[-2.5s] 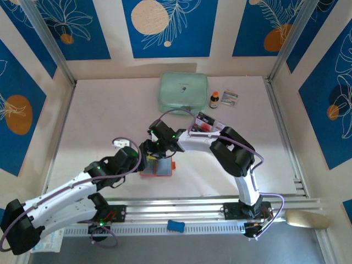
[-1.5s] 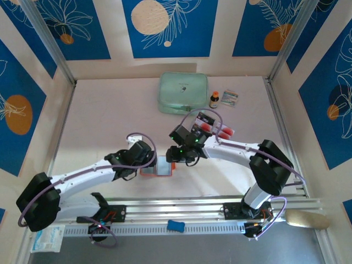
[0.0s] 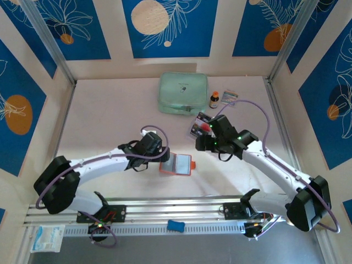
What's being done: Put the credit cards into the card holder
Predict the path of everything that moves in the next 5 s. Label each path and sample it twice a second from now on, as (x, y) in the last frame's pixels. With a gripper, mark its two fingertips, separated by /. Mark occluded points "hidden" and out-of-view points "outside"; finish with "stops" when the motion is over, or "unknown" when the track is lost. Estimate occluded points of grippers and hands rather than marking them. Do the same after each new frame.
red and white credit card: hidden hidden hidden (216, 148) (216, 148) (216, 148) (216, 148) (216, 149) (213, 150) (204, 149) (190, 144)
robot's left gripper: (146, 152)/(165, 152) (152, 145)/(171, 146) (154, 144)/(173, 145) (154, 147)/(173, 147) (154, 148)/(172, 147) (153, 148)/(172, 147) (153, 148)/(171, 147) (151, 148)/(169, 147) (151, 148)/(169, 147) (150, 147)/(169, 146) (147, 148)/(165, 150)
robot's right gripper: (200, 144)/(215, 145) (211, 132)/(231, 135) (211, 140)/(223, 140) (210, 144)/(217, 142) (212, 146)/(219, 143) (212, 146)/(217, 143) (213, 143)/(219, 140) (214, 145)/(217, 143) (212, 145)/(213, 145) (207, 141)/(207, 141) (193, 141)/(193, 141)

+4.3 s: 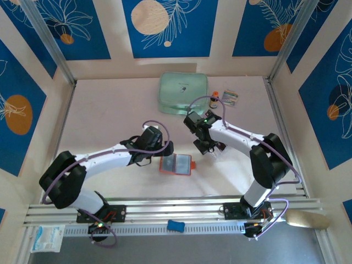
red and white credit card: (210, 151) (196, 146) (188, 148) (184, 155) (182, 157) (181, 157) (180, 157) (179, 156) (177, 158) (175, 161) (174, 164)
robot's left gripper: (151, 148)/(169, 147) (149, 147)/(167, 147) (144, 150)/(163, 153) (146, 152)/(165, 157) (143, 152)/(162, 157) (141, 154)/(160, 159) (140, 155)/(159, 160) stops
robot's right gripper: (210, 146)/(210, 145) (199, 137)/(200, 137) (190, 150)/(190, 150) (189, 155)/(189, 155) (187, 155)/(188, 155) (186, 155)/(187, 155) (185, 155)/(185, 155) (185, 154)/(185, 154) (183, 155)/(183, 155) (181, 158)/(181, 158) (180, 160)/(180, 160)

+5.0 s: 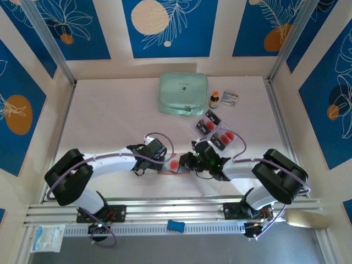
red and white credit card: (174, 164) (174, 165) (173, 166) (171, 165) (170, 165) (170, 165) (164, 165) stops
robot's left gripper: (139, 157)/(158, 161) (139, 157)/(158, 162) (139, 157)/(158, 162) (139, 157)/(158, 162) (136, 154)/(155, 156) (133, 158)/(152, 158) (133, 159)/(152, 160) (133, 159)/(153, 160) (133, 159)/(153, 160) (133, 159)/(152, 160) (130, 153)/(150, 151)
robot's right gripper: (180, 160)/(180, 160) (180, 161)/(180, 161) (180, 162)/(180, 162) (177, 162)/(177, 162) (173, 157)/(180, 158) (173, 158)/(174, 158) (168, 161)/(169, 161) (170, 156)/(171, 156) (171, 161)/(172, 161) (168, 160)/(169, 160) (170, 158)/(170, 158)

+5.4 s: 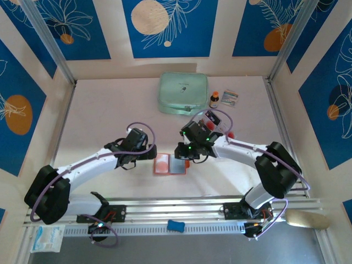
robot's left gripper: (133, 152)/(152, 151) (142, 153)/(161, 152) (149, 154)/(168, 155) (151, 156)/(170, 158) (152, 157)/(171, 159) (152, 157)/(171, 160) (148, 161)/(167, 163) (148, 161)/(167, 163) (148, 161)/(166, 164) (143, 157)/(163, 158) (135, 156)/(154, 156)
robot's right gripper: (177, 156)/(179, 156) (184, 150)/(190, 151) (185, 153)/(186, 153) (181, 156)/(181, 156) (180, 158)/(180, 158) (176, 158)/(177, 158) (176, 157)/(177, 157) (176, 157)/(180, 158) (174, 158)/(178, 159) (167, 154)/(174, 156) (154, 151)/(164, 153)

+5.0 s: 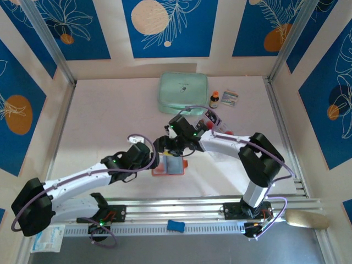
black credit card: hidden hidden hidden (218, 143) (218, 143) (217, 144) (216, 140) (197, 144) (176, 151) (171, 155) (171, 157)
robot's left gripper: (135, 156)/(154, 156) (131, 158)/(151, 158) (134, 155)/(154, 154) (140, 154)/(160, 154) (141, 154)/(160, 154) (141, 154)/(161, 154) (142, 153)/(161, 154) (140, 154)/(159, 155) (139, 157)/(158, 158) (136, 160)/(155, 162) (135, 161)/(154, 163)
robot's right gripper: (154, 150)/(164, 153) (152, 155)/(163, 158) (156, 143)/(165, 146) (198, 135)/(206, 135) (214, 137)/(220, 136) (217, 139)/(220, 138) (216, 137)/(216, 137) (200, 135)/(200, 135) (180, 153)/(180, 153) (175, 153)/(175, 153) (175, 153)/(175, 153)

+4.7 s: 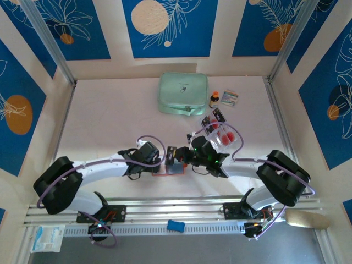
black credit card: (171, 156) (171, 157) (171, 160) (169, 163) (169, 164) (166, 165) (165, 165) (163, 165) (161, 165) (160, 165) (158, 165)
robot's left gripper: (135, 161)/(155, 163) (135, 161)/(154, 163) (135, 161)/(154, 163) (135, 161)/(154, 163) (135, 161)/(154, 163) (135, 161)/(154, 163) (135, 161)/(154, 163) (127, 161)/(146, 160) (127, 164)/(146, 164) stops
robot's right gripper: (175, 153)/(175, 153) (175, 154)/(175, 154) (175, 156)/(175, 156) (173, 159)/(174, 159) (173, 161)/(173, 161) (171, 162)/(171, 162) (163, 161)/(169, 162) (169, 159)/(171, 159) (166, 162)/(166, 162) (162, 162)/(162, 162) (165, 160)/(166, 160)

